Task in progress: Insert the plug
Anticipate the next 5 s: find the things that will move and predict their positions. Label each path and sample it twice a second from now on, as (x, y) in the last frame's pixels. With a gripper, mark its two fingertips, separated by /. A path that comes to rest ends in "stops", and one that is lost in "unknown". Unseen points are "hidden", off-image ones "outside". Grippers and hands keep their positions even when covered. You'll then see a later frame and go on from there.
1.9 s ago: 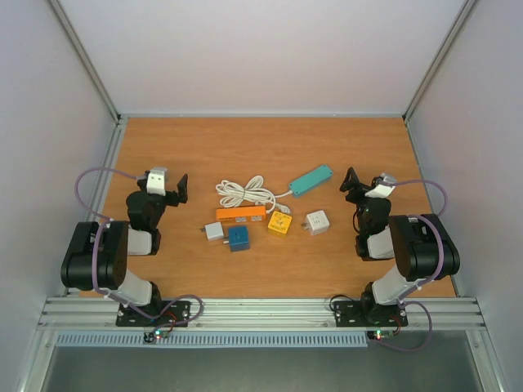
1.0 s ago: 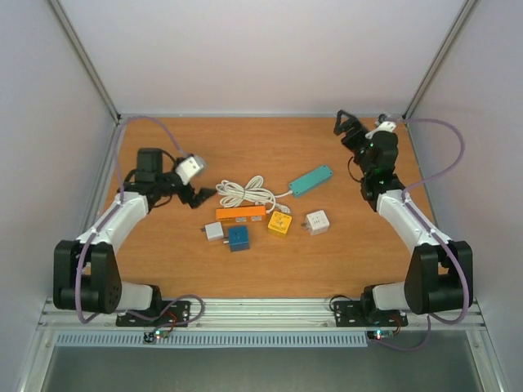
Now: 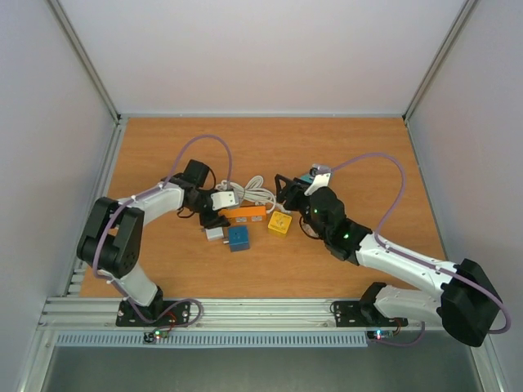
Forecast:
orange power strip: (241, 214) (243, 197) (247, 166) (243, 143) (257, 166) (279, 237) (264, 261) (244, 263) (240, 259) stops
robot's left gripper: (226, 208)/(229, 225) (232, 208)/(233, 216) (230, 168)/(233, 176) (223, 151)/(229, 160) (232, 159)/(237, 168) (267, 234)/(267, 245) (250, 256)/(250, 264) (231, 260)/(232, 267) (217, 246)/(221, 262) (217, 233)/(217, 264) (212, 242)/(206, 274)
robot's right gripper: (273, 180)/(294, 177) (278, 181)/(294, 179) (279, 179)/(296, 176) (282, 177)/(299, 175) (296, 175)/(313, 176) (344, 168)/(360, 176) (336, 169)/(354, 178) (306, 169)/(326, 175) (280, 178)/(302, 180) (246, 240)/(273, 229) (236, 274)/(253, 253)

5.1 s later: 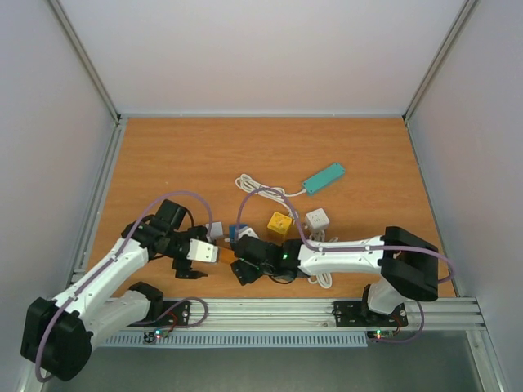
orange power strip: (240, 259) (240, 259) (239, 256) (233, 264) (233, 269) (230, 265) (227, 262) (229, 261) stops
blue cube adapter: (239, 236) (239, 236) (242, 233) (243, 229) stops
robot's left gripper: (212, 242)/(206, 274) (214, 239)/(207, 272) (218, 244)/(210, 276) (221, 247)/(212, 272) (221, 252)/(215, 267) (220, 251)/(215, 266) (212, 256)/(211, 271) (212, 257)/(212, 271) (218, 259)/(218, 273) (217, 234)/(218, 266) (235, 213)/(242, 239)
robot's right gripper: (234, 275)/(251, 254) (236, 270)/(246, 256) (235, 261)/(240, 254) (232, 262)/(236, 256) (229, 267)/(232, 262) (232, 234)/(251, 220) (259, 270)/(270, 264) (286, 269)/(294, 268) (268, 257)/(294, 251) (252, 227)/(281, 223) (263, 204)/(290, 205)

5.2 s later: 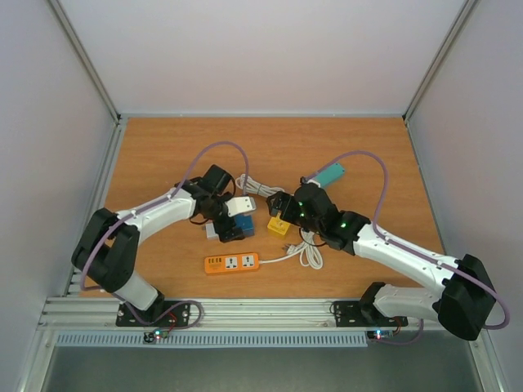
blue cube adapter: (243, 225) (244, 227) (247, 222) (248, 217) (249, 224) (251, 230) (252, 236) hidden hidden hidden hidden
robot's left gripper: (236, 212)/(243, 238) (239, 220)/(243, 236) (241, 209)/(245, 227) (243, 209)/(246, 227) (241, 211)/(244, 230) (229, 226)/(230, 255) (195, 231)/(197, 260) (188, 234)/(191, 259) stops
robot's right gripper: (265, 204)/(292, 205) (267, 200)/(290, 201) (260, 206)/(283, 205) (246, 214)/(263, 211) (239, 222)/(252, 219) (248, 225)/(261, 222) (246, 239)/(266, 231) (227, 259)/(248, 248) (220, 268)/(240, 256) stops

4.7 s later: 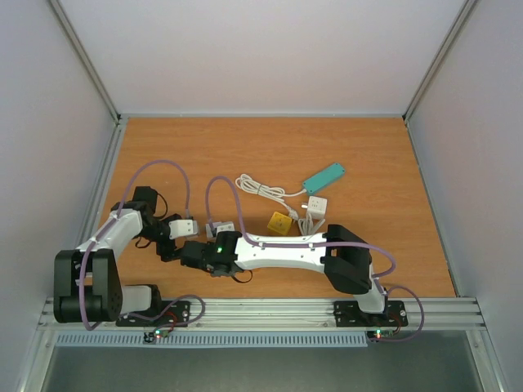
small white charger plug: (214, 230) (214, 230) (214, 230) (214, 230) (214, 230) (214, 230) (215, 232) (221, 214) (228, 201) (232, 210) (237, 213)
robot's left gripper: (187, 232)/(189, 256) (187, 232)/(189, 256) (188, 233)/(189, 257) (189, 234)/(189, 259) (189, 231)/(189, 257) (205, 224)/(206, 249) (213, 223)/(214, 242) (217, 224)/(218, 237) (230, 194)/(231, 211) (234, 202)/(234, 219) (234, 200)/(234, 227)
robot's right gripper: (220, 266)/(240, 255) (221, 265)/(241, 254) (222, 266)/(242, 256) (221, 267)/(241, 257) (217, 267)/(246, 253) (219, 239)/(253, 229) (241, 224)/(267, 221) (250, 216)/(273, 214) (240, 213)/(258, 206) (231, 216)/(246, 210) (232, 215)/(237, 213)

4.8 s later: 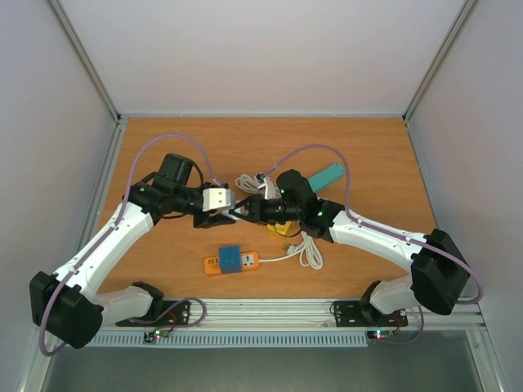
small white charger plug: (232, 212) (250, 215) (256, 217) (258, 218) (250, 224) (240, 231) (234, 233) (230, 219) (228, 198) (229, 188) (229, 192)
robot's left gripper: (234, 203)/(234, 221) (228, 222)/(226, 254) (231, 244)/(228, 275) (234, 247)/(233, 270) (230, 206)/(234, 242) (238, 226)/(235, 249) (234, 236)/(232, 248) (231, 231)/(231, 242) (225, 192)/(228, 203) (222, 175)/(227, 184) (228, 187)/(232, 198)
robot's right gripper: (230, 214)/(235, 213) (248, 219)/(253, 214) (255, 223)/(260, 215) (256, 225)/(261, 217) (246, 238)/(249, 227) (239, 242)/(240, 228) (233, 244)/(233, 231) (228, 249)/(233, 214) (239, 210)/(258, 191) (228, 200)/(249, 191) (226, 208)/(235, 194)

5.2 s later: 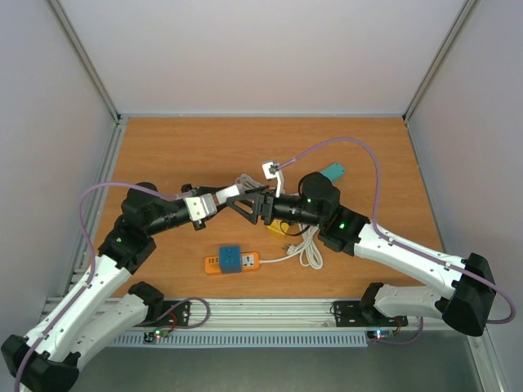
orange power strip: (232, 263) (232, 263) (232, 263) (232, 263) (232, 263) (232, 263) (221, 262) (213, 262) stops
blue cube adapter: (230, 259) (230, 259) (230, 259) (230, 259) (230, 259) (230, 259) (218, 259) (211, 258) stops
small white charger plug: (229, 194) (227, 194) (228, 194) (235, 193) (248, 199) (254, 206) (250, 226) (242, 239) (233, 247) (228, 252) (227, 256)
robot's left gripper: (229, 190)/(233, 201) (227, 192)/(231, 203) (227, 193)/(231, 203) (231, 206)/(236, 241) (230, 240)/(227, 273) (232, 244)/(232, 269) (226, 250)/(224, 268) (214, 249)/(208, 268) (206, 239)/(201, 270) (189, 228)/(188, 256) (178, 212)/(187, 236)
robot's right gripper: (227, 208)/(235, 193) (226, 206)/(232, 195) (223, 205)/(230, 196) (233, 196)/(241, 187) (244, 211)/(254, 198) (248, 215)/(258, 200) (247, 229)/(254, 211) (236, 261)/(234, 242) (235, 264)/(231, 246) (230, 263)/(225, 245) (228, 268)/(223, 250)

